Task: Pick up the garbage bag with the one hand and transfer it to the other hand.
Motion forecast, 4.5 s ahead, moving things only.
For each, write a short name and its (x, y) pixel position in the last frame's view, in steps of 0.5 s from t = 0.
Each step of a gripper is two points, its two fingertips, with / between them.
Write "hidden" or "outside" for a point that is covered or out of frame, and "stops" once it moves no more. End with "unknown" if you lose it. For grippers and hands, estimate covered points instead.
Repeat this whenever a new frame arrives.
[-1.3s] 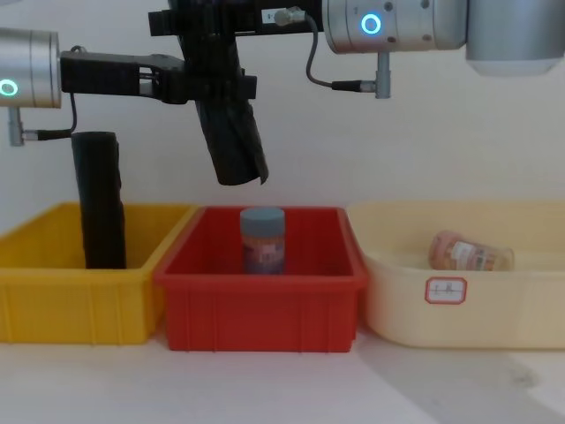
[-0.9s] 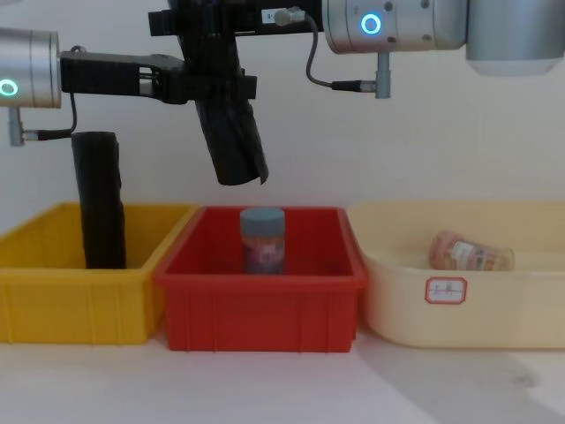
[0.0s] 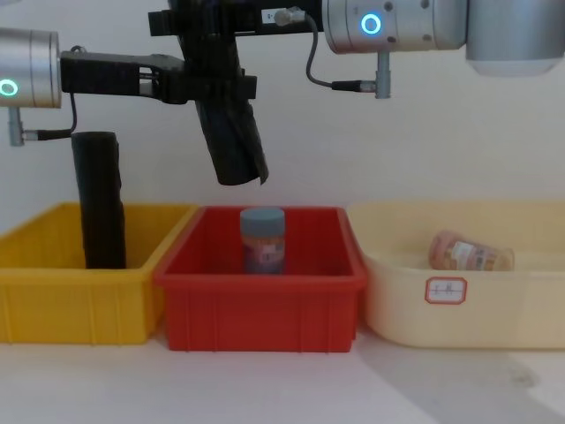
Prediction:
black garbage bag roll: (218, 84) (218, 84) (219, 84) (242, 85) (265, 85) (288, 86) (361, 98) (445, 159) (511, 256) (530, 284)
robot's right gripper: (150, 22)/(180, 20) (150, 22)/(180, 20) (150, 22)/(180, 20) (151, 22)/(180, 20) (177, 21)/(207, 17) (232, 26)/(263, 20) (312, 40)/(342, 33) (384, 57)/(422, 48) (398, 66)/(461, 52) (406, 68)/(470, 54)

